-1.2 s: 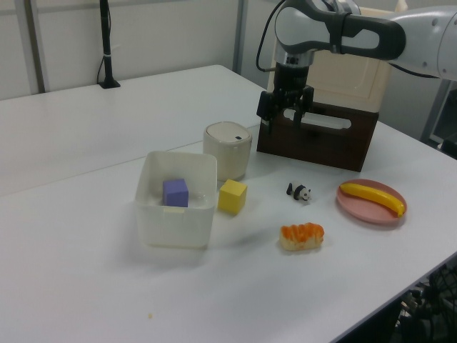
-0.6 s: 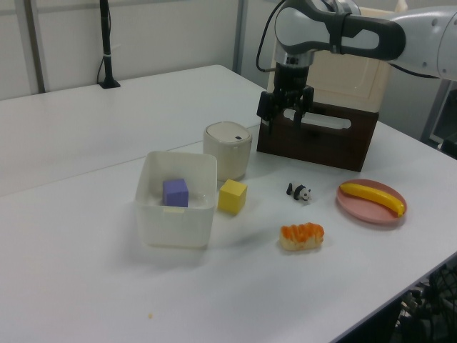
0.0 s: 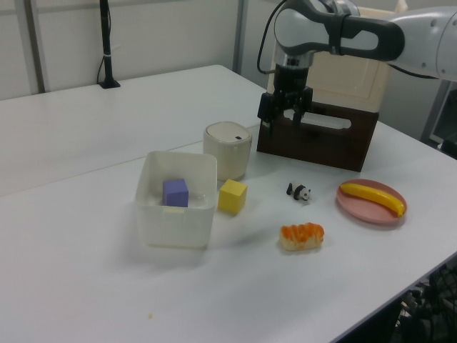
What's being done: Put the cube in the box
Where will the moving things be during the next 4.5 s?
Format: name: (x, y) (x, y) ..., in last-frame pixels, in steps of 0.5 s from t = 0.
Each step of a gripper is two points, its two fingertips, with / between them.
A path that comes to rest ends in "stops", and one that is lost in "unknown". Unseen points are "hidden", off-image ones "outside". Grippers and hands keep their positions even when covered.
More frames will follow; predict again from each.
yellow cube: (233, 197) (233, 197) (233, 197) (233, 197) (238, 193) (243, 171) (226, 156) (196, 174) (183, 211) (191, 216)
gripper: (295, 129)/(269, 135) (283, 143)/(266, 154) (258, 166)/(246, 180) (244, 185)/(233, 201) (241, 190)/(232, 203) (260, 161)/(252, 170) (237, 138)/(228, 146) (206, 149)/(194, 158) (205, 149)/(186, 158) (260, 146)/(232, 154)

